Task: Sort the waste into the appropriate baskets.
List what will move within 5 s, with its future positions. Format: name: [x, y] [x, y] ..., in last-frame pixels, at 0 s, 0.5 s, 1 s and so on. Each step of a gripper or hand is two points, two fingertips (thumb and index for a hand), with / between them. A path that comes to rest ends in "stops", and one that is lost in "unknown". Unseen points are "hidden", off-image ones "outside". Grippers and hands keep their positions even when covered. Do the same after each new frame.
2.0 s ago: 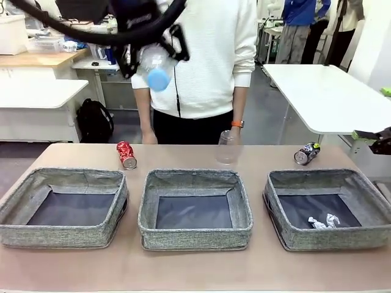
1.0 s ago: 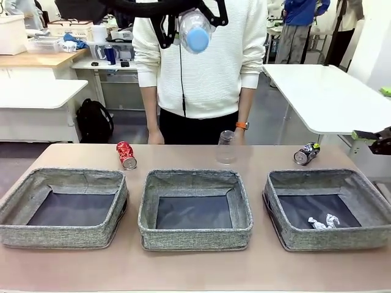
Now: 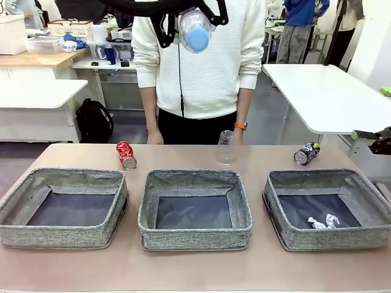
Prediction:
clear plastic water bottle with blue cap: [195, 31] [195, 31] [195, 31] [195, 31] [195, 31] [145, 69] [84, 111] [41, 144] [47, 174] [51, 178] [52, 182]
hand on the left: [161, 147]/[156, 154] [161, 142]/[153, 147] [134, 136]/[108, 143] [122, 133]/[89, 142] [120, 135]/[87, 143] [119, 136]/[86, 145] [118, 135]/[85, 144] [118, 135]/[85, 144] [120, 136]/[87, 146] stops
robot's left gripper: [201, 58]/[201, 58] [201, 58]/[201, 58] [201, 58]/[201, 58] [201, 58]/[201, 58] [200, 59]/[200, 59] [153, 88]/[153, 88] [90, 133]/[90, 133] [47, 153]/[47, 153] [48, 180]/[48, 180] [52, 185]/[46, 186] [59, 180]/[40, 184]

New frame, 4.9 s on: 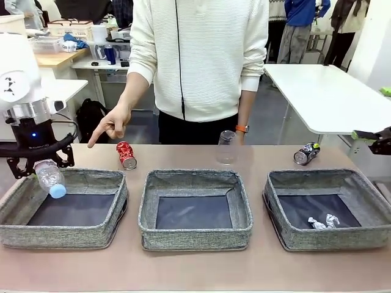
clear plastic water bottle with blue cap: [50, 178] [60, 199] [58, 200] [55, 202] stops
hand on the left: [121, 137]/[89, 147] [122, 137]/[90, 147] [129, 140]/[106, 149] [136, 143]/[122, 152] [144, 146]/[138, 154] [143, 146]/[138, 154] [145, 146]/[140, 154] [152, 146]/[147, 154] [158, 148]/[153, 155] stops
hand on the right: [233, 150]/[236, 157] [233, 150]/[236, 157] [227, 149]/[231, 156] [222, 148]/[226, 155] [216, 147]/[221, 154] [216, 146]/[220, 154] [217, 146]/[221, 154] [221, 148]/[224, 155] [225, 146]/[230, 154] [255, 130]/[266, 136] [261, 128]/[278, 136]
robot's left gripper: [55, 182]/[44, 184] [65, 173]/[36, 180] [71, 168]/[34, 176] [97, 132]/[70, 148] [79, 79]/[83, 112] [28, 83]/[48, 120] [24, 92]/[42, 129] stops

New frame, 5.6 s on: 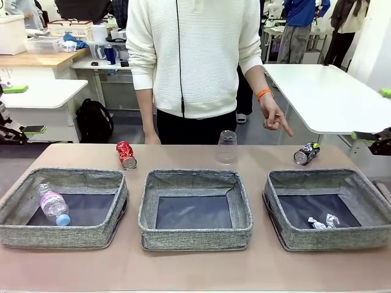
robot's right gripper: [354, 134]/[379, 94] [342, 135]/[332, 110] [380, 129]/[355, 111] [376, 150]/[344, 137] [344, 141]/[317, 130] [338, 142]/[313, 132] [332, 146]/[308, 137] [325, 154]/[302, 145] [319, 157]/[300, 149] [311, 156]/[307, 155] [313, 158]/[306, 155]

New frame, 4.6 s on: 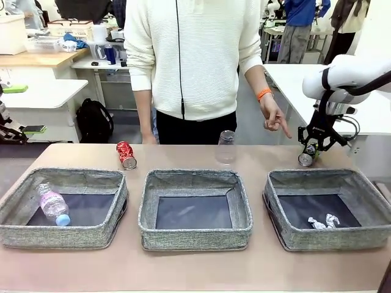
black Pepsi can: [309, 155] [309, 155] [313, 150] [348, 137] [349, 143] [341, 116] [260, 118] [252, 78] [253, 34] [241, 13] [216, 10]
hand on the left: [156, 148]/[150, 155] [156, 148]/[150, 155] [156, 148]/[150, 155] [153, 148]/[147, 155] [147, 147]/[142, 154] [142, 147]/[137, 154] [144, 147]/[139, 154] [156, 148]/[151, 155] [169, 147]/[163, 155] [172, 147]/[166, 155] [166, 148]/[161, 155]
hand on the right: [269, 127]/[291, 137] [269, 128]/[290, 138] [269, 128]/[290, 138] [246, 133]/[252, 139] [221, 145]/[225, 152] [219, 146]/[224, 153] [220, 146]/[225, 154] [230, 148]/[233, 155] [239, 148]/[242, 156] stops
passer-by's hand: outside outside outside [14, 163]/[25, 174] [67, 124]/[77, 132] [82, 128]/[93, 134] outside outside outside outside outside
robot's right gripper: [315, 158]/[303, 153] [313, 158]/[306, 155] [318, 151]/[311, 148] [355, 141]/[343, 138] [354, 151]/[342, 149] [344, 118]/[329, 116] [262, 118]/[245, 117] [249, 87]/[230, 89] [258, 38]/[235, 38] [246, 13]/[223, 7] [221, 25]/[199, 17]

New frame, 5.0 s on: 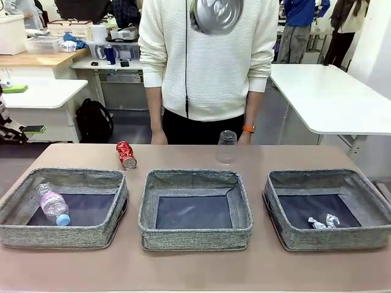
black Pepsi can: [216, 10] [211, 27] [201, 47] [194, 46] [195, 48] [195, 48] [195, 48] [195, 48] [195, 59] [194, 116] [193, 173]
hand on the right: [238, 148]/[242, 156] [232, 150]/[235, 157] [231, 150]/[235, 157] [231, 150]/[235, 157] [232, 150]/[235, 157] [229, 145]/[233, 152] [217, 137]/[223, 147] [200, 126]/[210, 142] [186, 118]/[199, 138] stops
robot's right gripper: [221, 25]/[199, 17] [218, 40]/[197, 34] [206, 56]/[186, 50] [201, 55]/[181, 49] [201, 56]/[182, 50] [201, 56]/[182, 50] [201, 56]/[182, 50] [201, 56]/[182, 50] [201, 56]/[182, 50] [199, 70]/[180, 65] [193, 163]/[179, 161]

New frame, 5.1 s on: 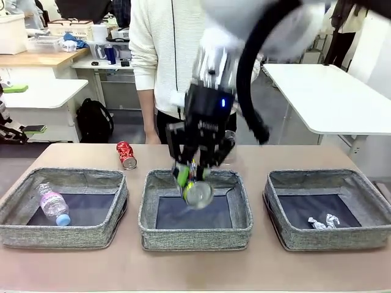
black Pepsi can: [192, 185] [196, 193] [194, 198] [187, 215] [181, 213] [176, 211] [173, 210] stops
hand on the left: [159, 147]/[154, 154] [159, 147]/[154, 154] [160, 147]/[154, 154] [158, 147]/[153, 154] [155, 147]/[150, 154] [153, 147]/[148, 154] [150, 146]/[146, 154] [149, 146]/[145, 154] [148, 146]/[144, 154] [156, 143]/[155, 148] [162, 140]/[164, 144]
hand on the right: [185, 118]/[198, 139] [184, 118]/[198, 139] [185, 118]/[198, 139] [189, 122]/[202, 141] [202, 132]/[211, 146] [214, 141]/[220, 151] [221, 147]/[225, 154] [220, 147]/[224, 154] [219, 146]/[224, 154] [224, 149]/[228, 156] [227, 150]/[232, 157]
robot's right gripper: [195, 180]/[181, 179] [199, 192]/[187, 190] [205, 187]/[183, 183] [205, 182]/[179, 176] [210, 180]/[176, 171] [247, 139]/[233, 103] [328, 130]/[349, 85] [326, 131]/[345, 88] [329, 130]/[349, 86] stops

